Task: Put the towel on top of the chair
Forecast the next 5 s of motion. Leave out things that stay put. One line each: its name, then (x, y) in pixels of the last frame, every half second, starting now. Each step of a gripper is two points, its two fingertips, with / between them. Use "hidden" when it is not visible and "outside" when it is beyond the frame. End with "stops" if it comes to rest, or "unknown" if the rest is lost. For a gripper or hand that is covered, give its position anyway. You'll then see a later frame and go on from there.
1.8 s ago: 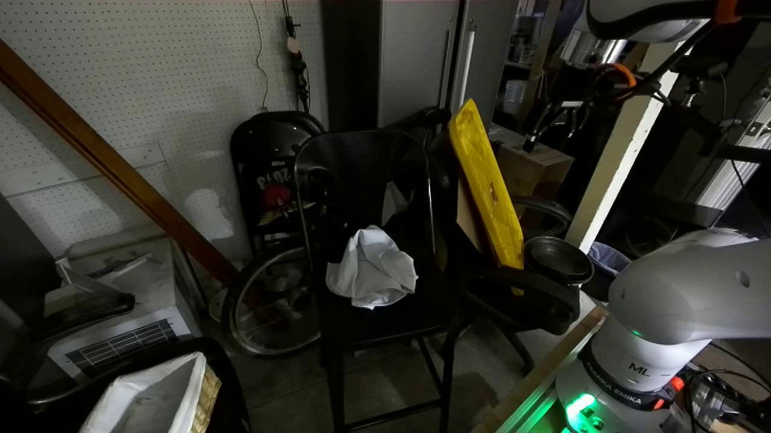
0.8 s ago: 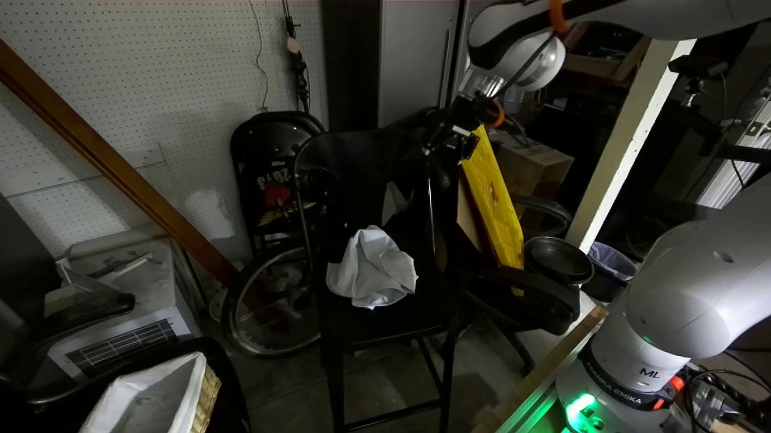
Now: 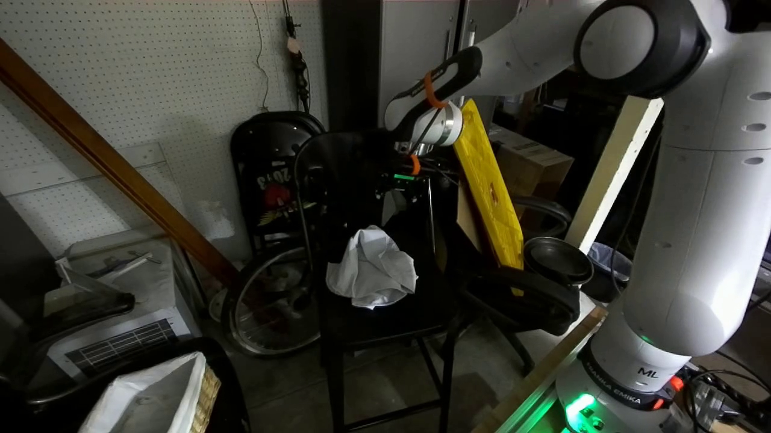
white towel: (371, 268) (371, 268) (371, 268) (371, 268) (371, 268) (371, 267) (372, 250) (383, 205) (400, 152) (410, 132) (401, 134)
gripper: (408, 208)/(381, 206) (407, 209)/(380, 207) (402, 221)/(375, 217) (388, 233)/(362, 228) (374, 237)/(355, 233) (368, 235)/(363, 234) (366, 205)/(364, 205) (376, 135)/(375, 135) (391, 63)/(390, 63) (406, 43)/(404, 43) (401, 44)/(400, 44)

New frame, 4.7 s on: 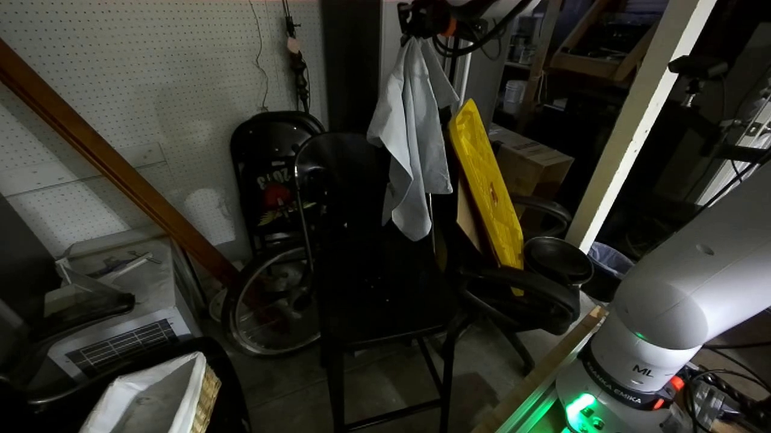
white towel: (412, 132) (392, 135) (381, 133) (376, 139) (372, 147) (369, 157) (369, 162) (371, 171) stops
gripper: (405, 43)/(403, 42) (390, 42)/(389, 42) (369, 38)/(367, 38) (356, 47)/(355, 46) (341, 60)/(339, 60) (334, 73)/(333, 72) (341, 81)/(331, 79) (351, 89)/(327, 84) (353, 99)/(324, 95) (361, 97)/(332, 93) (390, 108)/(359, 103)

